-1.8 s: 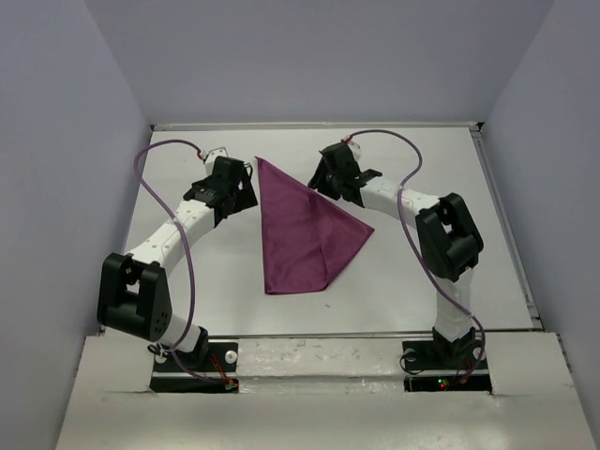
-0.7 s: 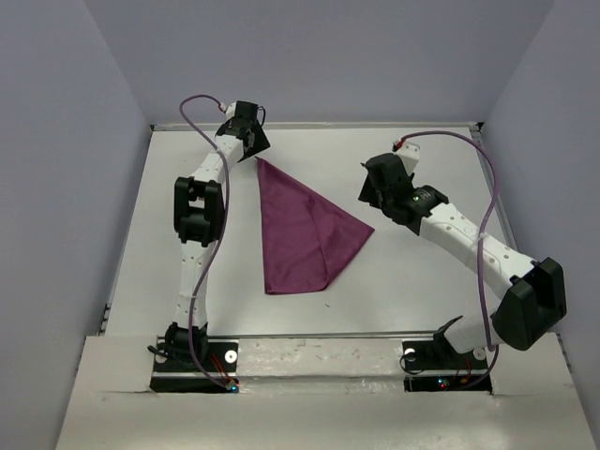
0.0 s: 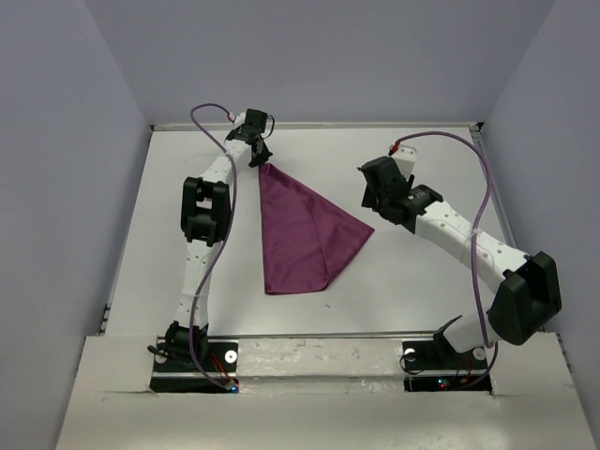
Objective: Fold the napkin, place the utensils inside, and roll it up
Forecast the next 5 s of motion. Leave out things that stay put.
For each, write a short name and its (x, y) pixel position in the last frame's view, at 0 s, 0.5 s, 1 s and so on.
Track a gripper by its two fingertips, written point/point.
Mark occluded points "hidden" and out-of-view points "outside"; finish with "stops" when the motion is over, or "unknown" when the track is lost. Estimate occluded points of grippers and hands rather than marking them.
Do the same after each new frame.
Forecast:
robot's left gripper: (262, 163)/(262, 163) (277, 158)/(277, 158) (316, 177)/(316, 177) (328, 192)/(328, 192) (333, 186)/(333, 186) (340, 191)/(340, 191) (343, 204)/(343, 204) (347, 207)/(347, 207) (346, 212)/(357, 211) (330, 198)/(344, 197) (285, 194)/(298, 191)
robot's right gripper: (373, 196)/(391, 200) (375, 199)/(393, 203) (378, 204)/(396, 209) (385, 207)/(404, 212) (385, 208)/(404, 213) (386, 210)/(406, 216) (391, 212)/(410, 218) (392, 211)/(413, 218) (397, 209)/(418, 217) (387, 215)/(407, 220) (358, 217)/(358, 217)

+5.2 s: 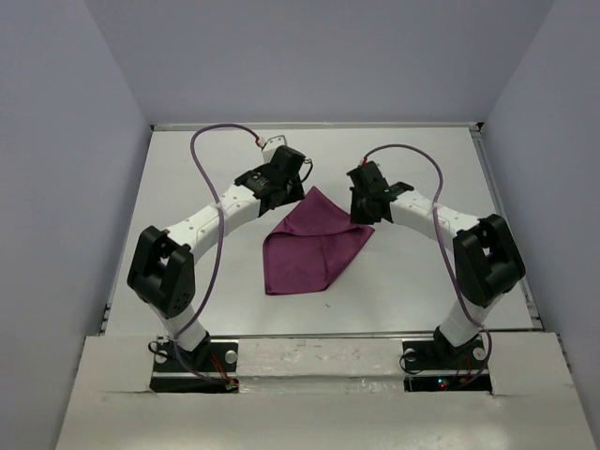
robot's left gripper: (285, 196)/(298, 193) (283, 199)/(295, 195) (297, 196)/(309, 194) (310, 190)/(321, 189) (312, 190)/(322, 189) (312, 190)/(323, 189) (313, 191)/(323, 191) (309, 196)/(319, 196) (297, 197)/(307, 197) (284, 232)/(294, 232) (280, 229)/(291, 228)

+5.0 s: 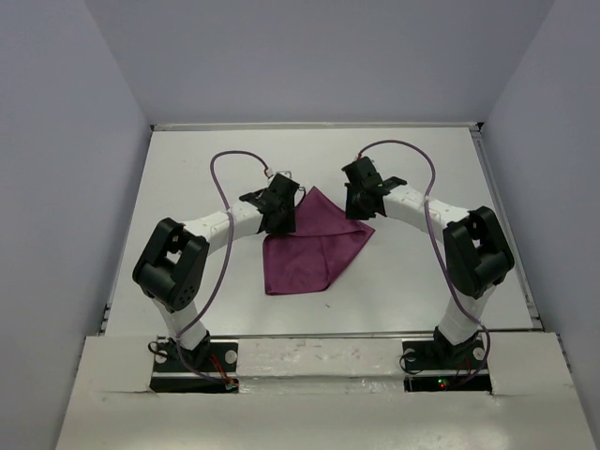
robot's left gripper: (280, 229)/(291, 228) (280, 223)/(290, 222) (277, 233)/(286, 232) (276, 194)/(286, 193) (273, 199)/(283, 197) (274, 207)/(284, 205) (274, 230)/(284, 230) (277, 232)/(287, 231) (278, 260)/(288, 261) (275, 268)/(284, 268) (274, 268)/(283, 268)
robot's right gripper: (352, 216)/(352, 216) (353, 216)/(353, 216) (358, 225)/(358, 225) (351, 208)/(353, 207) (342, 207)/(359, 203) (357, 217)/(376, 215) (361, 206)/(361, 206) (351, 220)/(351, 220) (354, 225)/(354, 225) (361, 227)/(361, 227) (362, 219)/(362, 219)

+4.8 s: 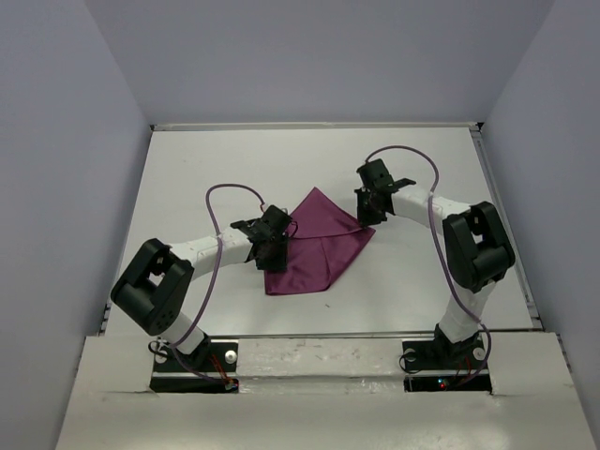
purple cloth napkin: (312, 243) (311, 240) (308, 228) (307, 221) (301, 220) (295, 216) stops
robot's left gripper: (275, 268)/(284, 269) (271, 264)/(280, 264) (260, 227)/(269, 226) (248, 192)/(261, 192) (253, 180)/(277, 178) (257, 181)/(286, 179) (295, 204)/(321, 209) (323, 214)/(346, 221) (320, 219)/(339, 226) (324, 219)/(333, 222) (326, 221)/(331, 222)
robot's right gripper: (362, 224)/(362, 224) (364, 215)/(364, 215) (370, 207)/(370, 207) (370, 222)/(370, 222) (361, 235)/(361, 235) (336, 247)/(336, 247) (407, 222)/(407, 222) stops

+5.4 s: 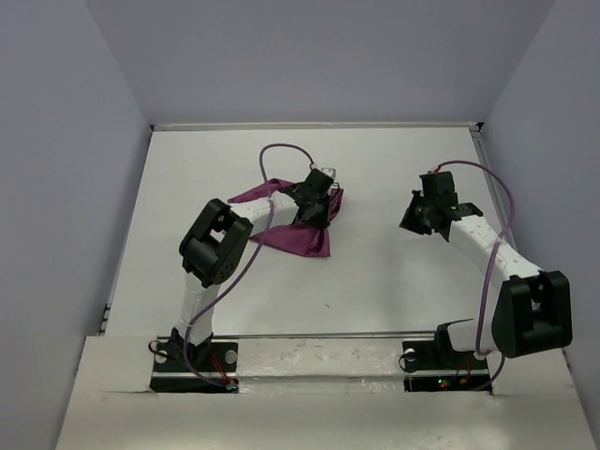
robot's left gripper: (323, 224)/(328, 225) (327, 231)/(332, 232) (328, 233)/(333, 233) (329, 234)/(333, 235) (328, 235)/(333, 236) (320, 233)/(337, 238) (316, 224)/(338, 234) (316, 235)/(338, 247) (323, 231)/(346, 245) (322, 231)/(336, 239) (329, 236)/(333, 238)
robot's right gripper: (402, 224)/(402, 224) (348, 218)/(367, 227) (335, 205)/(353, 217) (329, 214)/(341, 221) (338, 220)/(338, 220) (340, 223)/(341, 223) (345, 224)/(346, 224) stops

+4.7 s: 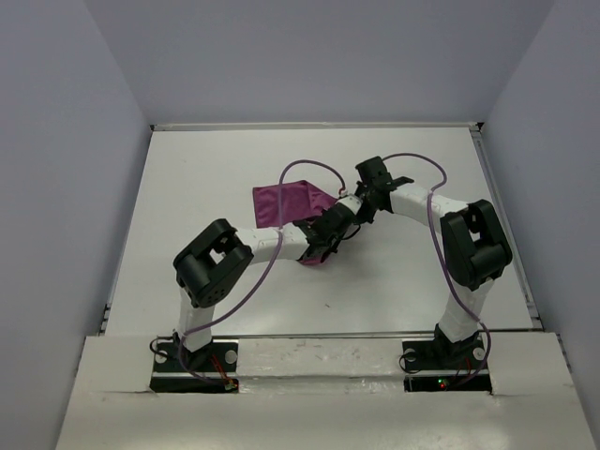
robot's left gripper: (328, 235)/(331, 237) (330, 237)/(334, 239) (326, 237)/(330, 239) (322, 236)/(325, 237) (315, 233)/(318, 232) (315, 235)/(317, 234) stops
robot's right gripper: (344, 220)/(345, 220) (345, 220)/(346, 221) (339, 206)/(354, 215) (351, 189)/(367, 198) (344, 198)/(355, 203) (330, 209)/(340, 214) (319, 217)/(322, 218) (318, 217)/(318, 217) (316, 219)/(316, 219) (313, 203)/(328, 208) (313, 205)/(337, 215)

